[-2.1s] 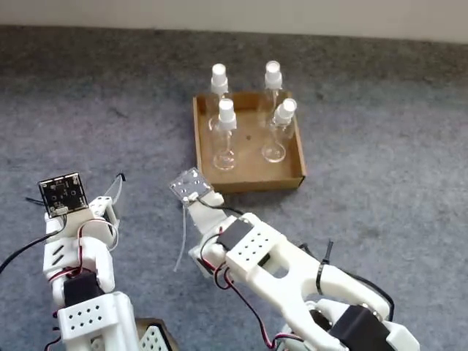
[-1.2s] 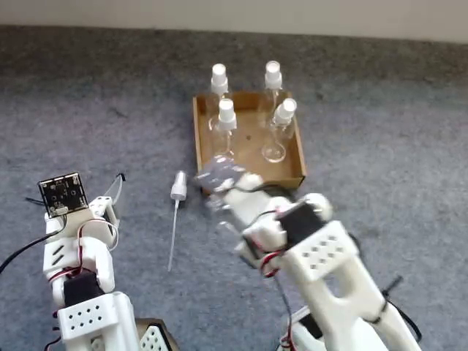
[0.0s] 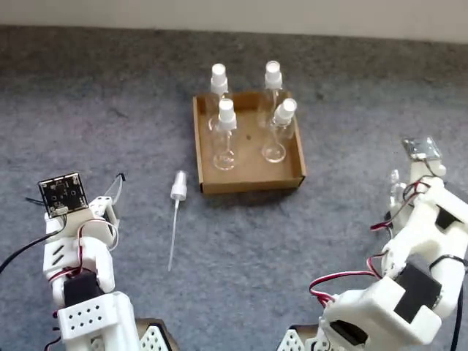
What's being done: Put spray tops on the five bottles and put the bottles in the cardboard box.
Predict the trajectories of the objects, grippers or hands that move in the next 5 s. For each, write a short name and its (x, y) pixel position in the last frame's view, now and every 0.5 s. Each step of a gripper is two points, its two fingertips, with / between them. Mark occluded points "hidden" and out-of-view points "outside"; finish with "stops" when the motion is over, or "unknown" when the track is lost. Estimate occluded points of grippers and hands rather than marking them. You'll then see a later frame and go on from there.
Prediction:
clear plastic bottle: (401, 195) (412, 200) (413, 201) (414, 201) (413, 202) (415, 205) (417, 208) (420, 211) (420, 212) (418, 214) (418, 208)
left gripper: (76, 192)/(121, 175) (76, 192)/(121, 175) (76, 192)/(121, 175) (76, 192)/(121, 175) (75, 192)/(121, 175) (75, 192)/(121, 175) (75, 192)/(121, 175) (75, 192)/(121, 175) (75, 192)/(121, 175) (75, 192)/(121, 175) (85, 190)/(132, 178)
right gripper: (396, 206)/(423, 203) (403, 211)/(431, 209) (404, 212)/(432, 210) (403, 213)/(433, 211) (400, 215)/(435, 214) (396, 211)/(432, 213) (396, 203)/(431, 207) (399, 208)/(432, 213) (399, 211)/(432, 217) (399, 215)/(430, 221) (399, 201)/(429, 206)

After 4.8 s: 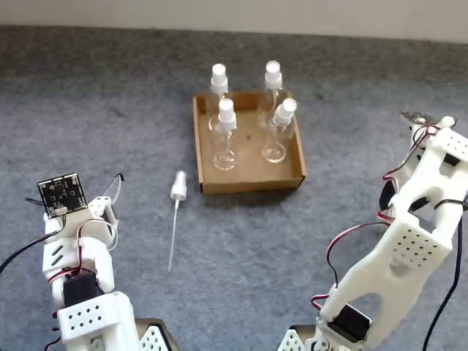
white spray top with tube: (177, 203) (177, 203) (177, 203) (177, 203) (177, 203) (171, 203) (160, 199) (139, 173) (126, 113) (206, 90) (254, 94)
clear plastic bottle: (417, 216) (420, 196) hidden (294, 226) (292, 227) (291, 227) (291, 227) (271, 211) (242, 193) (240, 194) (244, 198)
left gripper: (75, 192)/(121, 175) (99, 187)/(148, 182) (123, 181)/(175, 185) (139, 170)/(184, 175) (161, 181)/(193, 189) (163, 182)/(184, 187) (157, 178)/(171, 181) (132, 149)/(149, 151) (112, 88)/(143, 90) (196, 63)/(228, 72) (249, 67)/(278, 75)
right gripper: (399, 218)/(427, 224) (400, 176)/(432, 179) (318, 194)/(354, 188) (273, 227)/(306, 211) (270, 228)/(303, 212) (269, 228)/(302, 212) (269, 228)/(302, 212) (253, 212)/(284, 195) (221, 190)/(253, 175) (220, 191)/(251, 173) (223, 194)/(255, 175)

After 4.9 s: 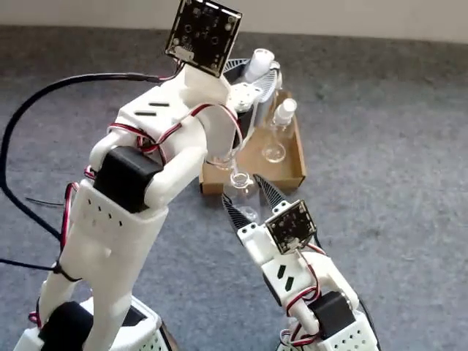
white spray top with tube: (254, 88) (257, 117) (253, 150) (240, 175) (237, 179) (236, 182) (235, 186) (235, 189) (269, 160) (278, 124) (266, 118)
clear plastic bottle: (244, 198) (245, 199) (244, 199) (243, 201) (242, 202) (241, 204) (240, 206) (241, 207) (267, 177) (271, 143) (261, 138)
left gripper: (248, 61)/(277, 68) (254, 92)/(281, 101) (247, 130)/(273, 139) (230, 159)/(259, 168) (226, 159)/(262, 171) (223, 157)/(255, 166) (220, 155)/(248, 162) (217, 156)/(242, 162) (159, 159)/(191, 162) (114, 176)/(149, 177) (110, 187)/(142, 188)
right gripper: (223, 194)/(254, 175) (223, 193)/(255, 175) (223, 194)/(255, 176) (223, 196)/(257, 178) (223, 197)/(257, 179) (220, 199)/(253, 180) (218, 202)/(249, 181) (217, 204)/(247, 183) (246, 170)/(288, 154) (254, 131)/(297, 119) (246, 127)/(283, 114)

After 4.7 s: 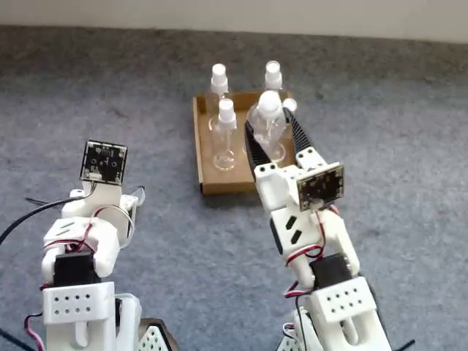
white spray top with tube: (268, 113) (264, 120) (260, 127) (265, 127) (262, 123) (260, 127) (258, 132) (260, 133) (260, 133) (262, 136) (262, 137)
clear plastic bottle: (263, 134) (260, 141) (256, 148) (260, 148) (258, 146) (259, 148) (258, 154) (260, 154) (261, 154) (263, 157) (261, 158)
right gripper: (247, 122)/(286, 109) (244, 130)/(281, 118) (242, 138)/(276, 127) (246, 138)/(279, 129) (244, 134)/(277, 126) (244, 139)/(275, 131) (241, 145)/(272, 137) (244, 145)/(276, 136) (245, 146)/(277, 135) (247, 145)/(288, 132) (247, 139)/(294, 126)

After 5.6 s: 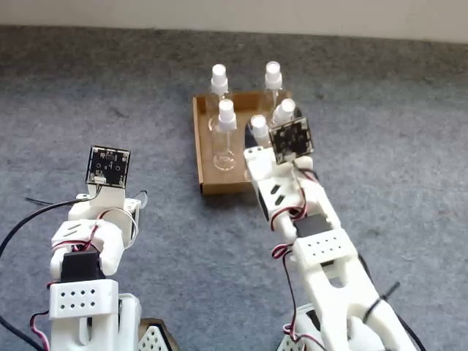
left gripper: (112, 190)/(145, 192) (113, 192)/(146, 194) (88, 179)/(125, 175) (97, 202)/(125, 200) (107, 224)/(126, 225) (117, 247)/(126, 249) stops
right gripper: (247, 124)/(297, 109) (261, 86)/(325, 69) (276, 155)/(337, 134) (292, 185)/(337, 170) (309, 214)/(337, 207) (325, 244)/(336, 243) stops

